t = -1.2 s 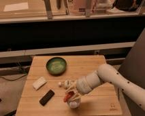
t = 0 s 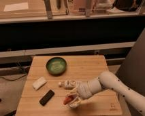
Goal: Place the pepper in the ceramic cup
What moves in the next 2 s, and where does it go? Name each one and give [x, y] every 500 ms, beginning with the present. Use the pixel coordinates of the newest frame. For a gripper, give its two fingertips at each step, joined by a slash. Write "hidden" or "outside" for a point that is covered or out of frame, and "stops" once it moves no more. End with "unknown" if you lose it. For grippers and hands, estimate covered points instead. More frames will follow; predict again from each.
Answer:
red pepper: [69, 100] [70, 98] [71, 97] [71, 97] [72, 100]
robot's right gripper: [69, 99]/[68, 97] [70, 96]/[69, 95] [71, 100]/[69, 92] [75, 105]/[68, 87] [75, 106]/[68, 86]

